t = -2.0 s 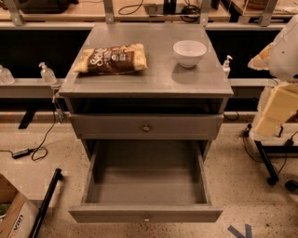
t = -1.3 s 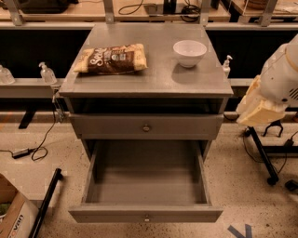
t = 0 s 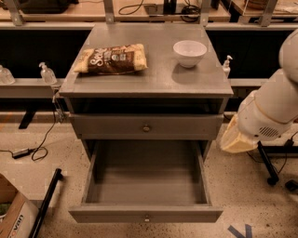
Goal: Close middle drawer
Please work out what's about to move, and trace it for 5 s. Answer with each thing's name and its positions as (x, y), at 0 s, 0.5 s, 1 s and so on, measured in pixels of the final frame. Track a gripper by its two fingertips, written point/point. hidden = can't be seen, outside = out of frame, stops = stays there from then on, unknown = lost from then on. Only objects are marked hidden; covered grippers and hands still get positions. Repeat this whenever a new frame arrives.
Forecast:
robot gripper: (222, 144)/(223, 148) (205, 160)/(207, 164) (189, 176)/(191, 179) (182, 183)/(184, 186) (174, 190)/(176, 193) (167, 197)/(169, 201) (165, 200)/(167, 203) (164, 203)/(166, 207) (164, 209)/(166, 213) (165, 216)/(167, 220) (165, 218)/(167, 222)

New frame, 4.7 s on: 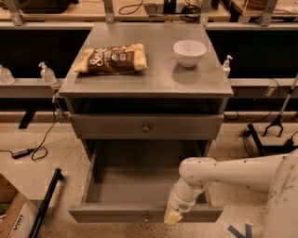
robot gripper: (165, 218)/(167, 222) (165, 218)/(167, 222) (165, 218)/(167, 222) (165, 218)/(167, 222) (165, 218)/(167, 222) (165, 218)/(167, 222) (165, 218)/(167, 223) (165, 218)/(168, 223) (165, 218)/(168, 224) (165, 213)/(170, 236) (166, 207)/(173, 236)

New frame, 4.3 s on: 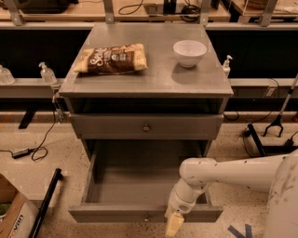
robot gripper: (165, 215)/(169, 235) (166, 209)/(172, 236) (166, 208)/(172, 236) (164, 208)/(168, 231) (161, 209)/(164, 219) (160, 211)/(162, 215) (161, 213)/(164, 217) (164, 220)/(167, 224) (165, 225)/(167, 229) (163, 226)/(165, 230) (162, 224)/(165, 228)

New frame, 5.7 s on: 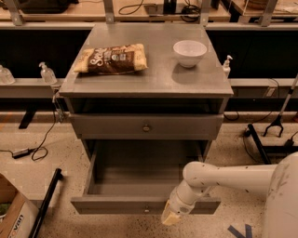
gray drawer with round knob: (146, 176) (146, 175) (146, 174) (147, 171) (146, 170) (146, 167) (147, 165) (146, 160) (147, 157) (147, 154) (147, 151)
robot gripper: (162, 220)/(165, 224) (162, 220)/(165, 223) (162, 216)/(165, 220) (162, 212)/(164, 215) (160, 209)/(162, 212) (159, 205)/(161, 208) (158, 203)/(161, 206) (158, 194)/(161, 197) (157, 189)/(159, 192) (156, 182)/(157, 185) (154, 173)/(156, 177)

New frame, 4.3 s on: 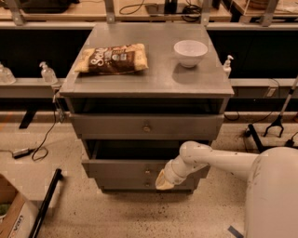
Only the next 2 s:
gray drawer with round knob: (147, 155) (147, 152) (147, 150) stops
robot gripper: (156, 185)/(158, 188) (155, 176)/(156, 180) (155, 170)/(157, 174) stops

